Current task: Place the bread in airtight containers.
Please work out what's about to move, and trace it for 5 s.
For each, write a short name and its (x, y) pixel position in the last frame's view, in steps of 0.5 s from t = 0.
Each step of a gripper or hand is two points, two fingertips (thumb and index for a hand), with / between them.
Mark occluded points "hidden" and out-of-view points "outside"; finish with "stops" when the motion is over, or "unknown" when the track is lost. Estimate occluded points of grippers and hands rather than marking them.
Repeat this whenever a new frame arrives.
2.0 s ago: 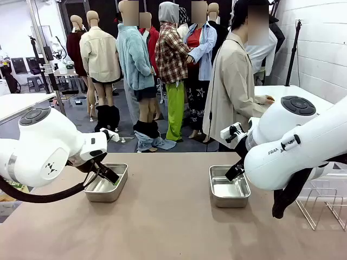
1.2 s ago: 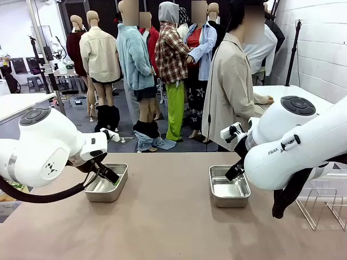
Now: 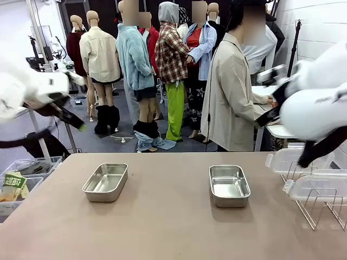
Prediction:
perforated metal tray: hidden (292, 112) (287, 111) (273, 111) (267, 109) (260, 110) (230, 118) (204, 125) (188, 134) (182, 137) (180, 138)
metal tongs: hidden (300, 114) (294, 114) (278, 113) (261, 112) (242, 113) (211, 118) (176, 123) (160, 129) (152, 132) (150, 134)
golden croissant: hidden (290, 110) (285, 109) (271, 108) (262, 106) (250, 107) (222, 115) (192, 122) (181, 130) (173, 133) (170, 135)
golden croissant: hidden (281, 104) (277, 104) (268, 103) (271, 102) (266, 104) (243, 111) (222, 122) (213, 133) (208, 135) (205, 136)
hand on the left: outside (293, 117)/(293, 121) (289, 117)/(288, 121) (271, 116)/(269, 120) (252, 115)/(248, 119) (231, 114)/(227, 119) (199, 119)/(194, 124) (167, 123)/(163, 126) (156, 126)/(151, 129) (145, 128)/(140, 131) (140, 134)/(135, 137)
hand on the right: (272, 100)/(273, 103) (272, 100)/(273, 103) (268, 100)/(269, 103) (262, 99)/(263, 102) (269, 97)/(272, 100) (270, 99)/(273, 101) (249, 107)/(253, 108) (233, 120)/(239, 122) (228, 133)/(233, 135) (224, 134)/(229, 136) (221, 133)/(225, 135)
robot's left gripper: (85, 130)/(68, 119) (29, 109)/(6, 101) (8, 106)/outside (11, 107)/outside stops
robot's right gripper: (277, 117)/(256, 127) outside outside stops

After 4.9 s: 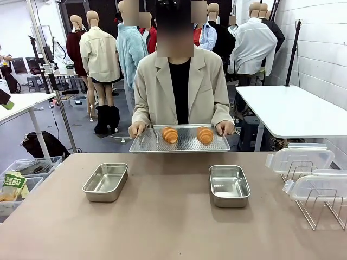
perforated metal tray: (179, 138) (182, 139) (189, 139) (201, 137) (200, 136) (199, 136) (198, 136) stops
metal tongs: (150, 134) (152, 135) (159, 133) (170, 131) (169, 131) stops
golden croissant: (170, 135) (171, 136) (179, 135) (190, 134) (188, 132) stops
golden croissant: (205, 135) (207, 136) (215, 137) (226, 135) (224, 133) (223, 133) stops
hand on the left: (139, 133)/(135, 136) (141, 135)/(137, 138) (150, 133)/(145, 136) (160, 132)/(155, 133) (159, 132)/(154, 134) stops
hand on the right: (220, 133)/(225, 135) (222, 133)/(227, 135) (230, 134)/(235, 136) (240, 133)/(245, 135) (238, 132)/(243, 134) (236, 131)/(242, 134) (235, 131)/(240, 134) stops
robot's left gripper: (11, 107)/outside (11, 107)/outside (11, 107)/outside (12, 107)/outside (56, 112)/(31, 106) (65, 131)/(39, 130) (71, 134)/(47, 134) (87, 154)/(64, 157) (97, 170)/(76, 171) (100, 172)/(80, 173) (105, 183)/(86, 182)
robot's right gripper: outside outside outside outside (338, 92)/(310, 93) (286, 144)/(261, 145) (280, 145)/(256, 147) (259, 169)/(236, 173) (259, 180)/(237, 183) (257, 180)/(235, 183) (253, 182)/(232, 184)

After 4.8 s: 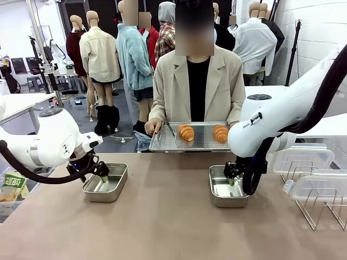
stainless steel container: (106, 183) (106, 183) (105, 183) (104, 183) (104, 183) (106, 179) (113, 165) (117, 155) stops
stainless steel container: (229, 186) (229, 186) (230, 186) (231, 186) (231, 184) (231, 180) (232, 165) (233, 153) stops
metal tongs: (166, 131) (166, 131) (166, 130) (165, 130) (164, 129) (163, 128) (164, 127) (164, 128) (164, 129) (164, 125) (168, 120)
hand on the left: (156, 132)/(152, 133) (156, 131)/(152, 133) (156, 131)/(152, 132) (155, 130)/(151, 131) (154, 129)/(150, 131) (154, 128)/(150, 130) (156, 128)/(151, 129) (159, 123)/(153, 126) (164, 121)/(155, 125) (168, 121)/(157, 126) (167, 112)/(160, 120)
robot's left gripper: (105, 180)/(85, 180) (103, 184)/(89, 183) (99, 184)/(94, 184) (96, 183)/(95, 183) (96, 183)/(96, 183) (96, 183)/(96, 183) (102, 164)/(102, 164) (108, 158)/(107, 158) stops
robot's right gripper: (254, 182)/(232, 184) (251, 183)/(235, 184) (244, 185)/(240, 185) (245, 183)/(244, 183) (244, 182)/(244, 182) (244, 182)/(244, 182) (247, 163)/(246, 163) (247, 154)/(247, 154) stops

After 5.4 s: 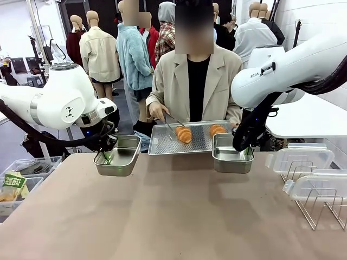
stainless steel container: (233, 153) (233, 153) (233, 153) (233, 153) (233, 153) (233, 153) (233, 153) (233, 153) (232, 156) (232, 171) (232, 175)
perforated metal tray: (194, 137) (194, 137) (195, 137) (196, 138) (196, 138) (194, 138) (182, 137) (178, 136) (183, 136) (188, 135) (188, 135)
metal tongs: (173, 122) (180, 116) (201, 124) (205, 122) (198, 114) (171, 122) (163, 126) (160, 126) (166, 124) (173, 125) (175, 125)
golden croissant: (183, 134) (192, 121) (215, 134) (226, 144) (229, 154) (229, 154) (229, 154) (229, 154) (228, 156) (228, 172) (228, 176)
golden croissant: (217, 133) (218, 132) (219, 132) (219, 132) (220, 132) (217, 133) (207, 133) (202, 133) (206, 132) (211, 132) (212, 132)
hand on the left: (169, 113)/(163, 121) (173, 109)/(171, 118) (196, 113)/(191, 124) (201, 112)/(196, 124) (195, 107)/(191, 118) (170, 117)/(163, 127) (160, 120)/(155, 128) (158, 120)/(152, 129) (165, 118)/(158, 128) (171, 118)/(165, 128) (173, 118)/(166, 128)
hand on the right: (234, 127)/(239, 129) (234, 127)/(239, 129) (235, 126)/(240, 129) (236, 126)/(240, 129) (236, 126)/(240, 129) (233, 126)/(237, 129) (221, 131)/(225, 133) (219, 129)/(222, 132) (224, 128)/(227, 131) (229, 127)/(233, 132) (230, 127)/(233, 131)
robot's right gripper: (248, 154)/(247, 154) (248, 154)/(247, 154) (248, 154)/(247, 154) (248, 154)/(247, 154) (248, 154)/(247, 154) (248, 154)/(247, 154) (248, 154)/(247, 154) (248, 154)/(247, 154) (247, 156)/(247, 155) (245, 170)/(245, 170) (244, 178)/(243, 178)

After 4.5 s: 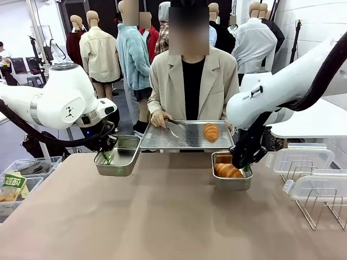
stainless steel container: (232, 171) (232, 175) (232, 179) stops
metal tongs: (173, 125) (175, 125) (177, 125) (181, 122) (192, 120) (200, 123) (187, 121) (158, 117) (127, 127) (136, 120) (182, 113)
golden croissant: (228, 172) (228, 176) (229, 180) stops
golden croissant: (211, 132) (212, 132) (212, 132) (213, 132) (214, 133) (213, 132) (198, 128) (164, 121) (128, 140) (125, 156) (125, 156)
hand on the left: (171, 118)/(165, 128) (173, 118)/(166, 128) (174, 118)/(167, 128) (177, 116)/(172, 125) (184, 113)/(182, 122) (189, 114)/(187, 123) (178, 113)/(175, 120) (157, 110)/(150, 117) (133, 119)/(123, 118) (141, 116)/(133, 116) (175, 114)/(172, 119)
robot's right gripper: (245, 170)/(245, 170) (244, 178)/(243, 178) (249, 173)/(239, 173) (259, 155)/(237, 155) (286, 126)/(260, 126) (339, 122)/(310, 120) (341, 124)/(312, 122) stops

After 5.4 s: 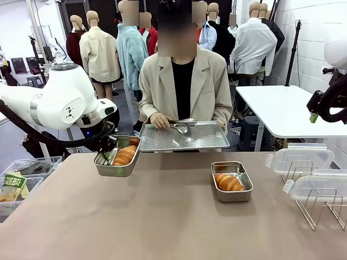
stainless steel container: (118, 156) (118, 156) (118, 156) (116, 173) (117, 186) (118, 190) stops
perforated metal tray: (183, 136) (180, 137) (181, 136) (188, 136) (191, 136) (191, 135) (189, 135) (189, 136) (183, 135) (183, 138) (187, 139)
metal tongs: (181, 125) (178, 127) (179, 126) (188, 125) (194, 125) (194, 126) (192, 128) (189, 129) (184, 129) (182, 131) (185, 132)
golden croissant: (125, 156) (125, 156) (125, 156) (123, 173) (123, 186) (125, 190) stops
hand on the left: (170, 119)/(169, 128) (168, 121)/(166, 129) (170, 120)/(168, 128) (178, 119)/(176, 127) (183, 118)/(181, 126) (183, 119)/(180, 127) (176, 119)/(172, 127) (151, 120)/(145, 123) (144, 129)/(140, 132) (142, 133)/(137, 136) (145, 135)/(140, 138)
hand on the right: (222, 127)/(225, 130) (219, 127)/(222, 130) (221, 127)/(224, 131) (229, 127)/(232, 131) (234, 128)/(237, 131) (233, 127)/(236, 131) (232, 127)/(235, 131) (232, 128)/(234, 131) (226, 127)/(229, 130) (221, 130)/(226, 132) (222, 132)/(228, 134)
robot's left gripper: (107, 157)/(107, 157) (107, 157)/(107, 157) (107, 157)/(107, 157) (105, 172)/(105, 172) (107, 190)/(106, 191) (109, 190)/(107, 190) (110, 175)/(97, 174) (81, 154)/(59, 151) (51, 153)/(28, 153) (55, 153)/(32, 152) (55, 153)/(32, 152)

